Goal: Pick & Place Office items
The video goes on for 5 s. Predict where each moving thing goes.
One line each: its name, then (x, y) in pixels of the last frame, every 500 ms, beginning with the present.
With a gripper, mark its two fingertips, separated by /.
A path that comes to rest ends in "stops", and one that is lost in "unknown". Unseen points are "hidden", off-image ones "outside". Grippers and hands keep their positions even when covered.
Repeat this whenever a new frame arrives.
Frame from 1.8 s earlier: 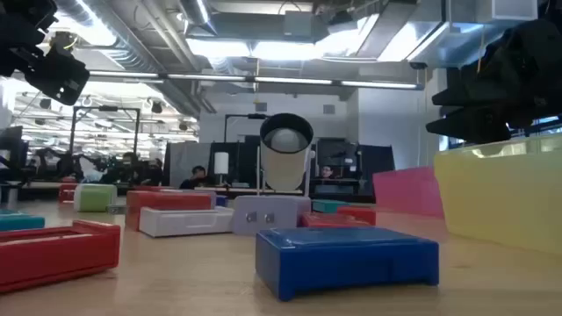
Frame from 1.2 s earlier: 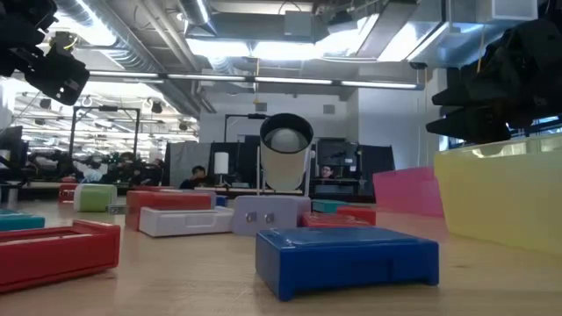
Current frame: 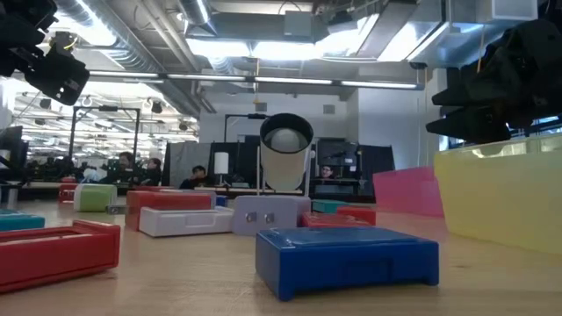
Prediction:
robot's right gripper: (431, 103)/(426, 129) (431, 103)/(426, 129) (421, 90)/(421, 123) (392, 35)/(400, 75) (376, 3)/(390, 33) outside/(376, 28) (340, 27)/(351, 57) (301, 110)/(330, 126) (292, 157)/(325, 167) (307, 184)/(342, 188) (315, 200)/(350, 200)

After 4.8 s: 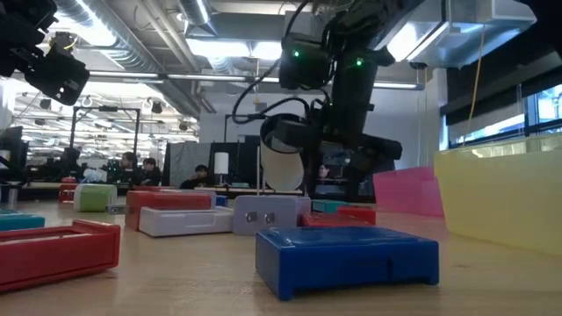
small teal case: (330, 208) (332, 208) (335, 208) (337, 198) (348, 140) (410, 94) (437, 120) (437, 161) hidden hidden hidden
robot's right gripper: (312, 196)/(347, 198) (315, 201)/(350, 200) (319, 211)/(353, 210) (329, 213)/(349, 214) (328, 130)/(344, 133) (408, 83)/(425, 81) (434, 134)/(452, 130) (431, 169)/(451, 167) (415, 191)/(438, 193) (410, 170)/(444, 171) (307, 68)/(332, 88)

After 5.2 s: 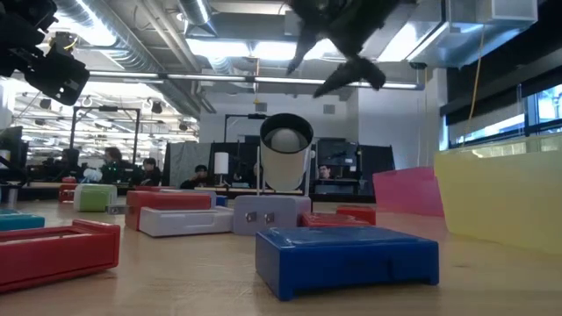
small black case: hidden hidden hidden hidden (295, 193) (327, 113) (394, 82) hidden hidden hidden hidden
robot's right gripper: (286, 80)/(313, 101) (263, 161)/(297, 179) (270, 196)/(302, 204) (280, 205)/(301, 208) (284, 196)/(301, 200) (312, 103)/(327, 108) (391, 75)/(406, 76) (434, 138)/(450, 136) (444, 184)/(462, 183) (441, 193)/(462, 193) (436, 185)/(468, 184)

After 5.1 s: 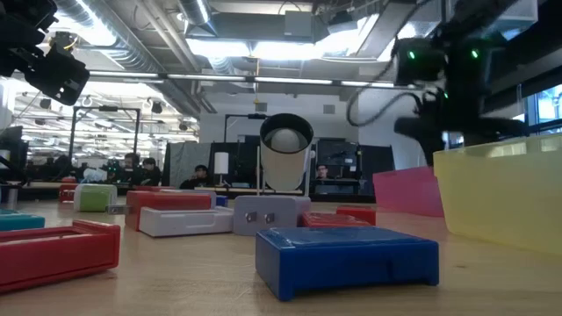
small red case: (356, 216) (356, 216) (356, 216) (356, 216) (355, 216) (352, 215) (347, 215) (344, 215) (344, 215) (335, 213) (324, 211)
robot's right gripper: (429, 174)/(459, 174) (330, 74)/(351, 95) (312, 85)/(341, 112) (324, 154)/(364, 177) (331, 168)/(367, 186) (340, 204)/(379, 220) (314, 193)/(345, 210) (314, 190)/(341, 206) (353, 194)/(333, 194) (332, 209)/(322, 200) (307, 161)/(306, 160)

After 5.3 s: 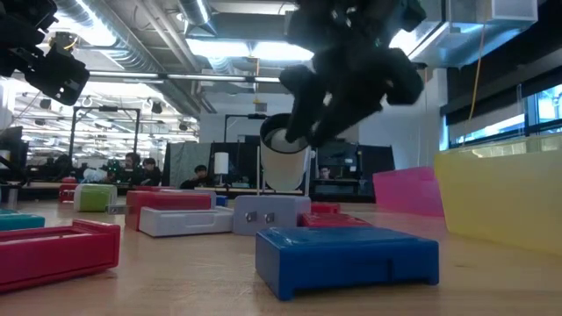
small red case: (324, 211) (324, 211) (324, 211) (334, 201) (352, 142) (383, 95) (423, 126) hidden hidden hidden hidden
robot's right gripper: (315, 148)/(292, 143) (328, 172)/(300, 170) (341, 221)/(308, 216) (331, 217)/(318, 216) (344, 130)/(342, 130) (374, 92)/(377, 92) (419, 143)/(429, 144) (441, 181)/(456, 182) (439, 182)/(458, 184) (432, 181)/(456, 184) (371, 101)/(386, 115)

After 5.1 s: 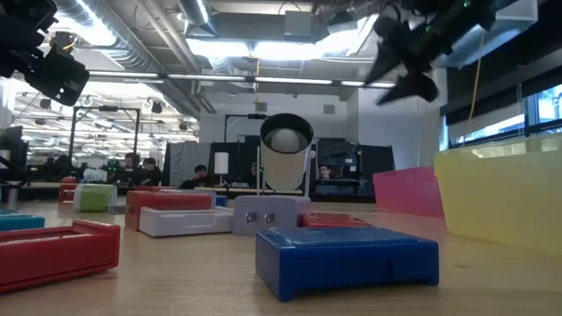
robot's left gripper: (80, 69)/(39, 41) (80, 68)/(39, 41) (80, 69)/(40, 41) (75, 79)/(31, 58) (69, 78)/(21, 55) (60, 76)/(7, 50) (75, 79)/(32, 56) (119, 14)/outside outside (140, 33)/(135, 2) (179, 36)/(179, 13)
robot's right gripper: (359, 83)/(372, 100) (329, 75)/(340, 97) (329, 140)/(327, 161) (353, 162)/(332, 175) (426, 147)/(375, 164) (437, 152)/(379, 164) (342, 59)/(330, 78) outside outside/(324, 0) outside/(317, 15) outside/(316, 24)

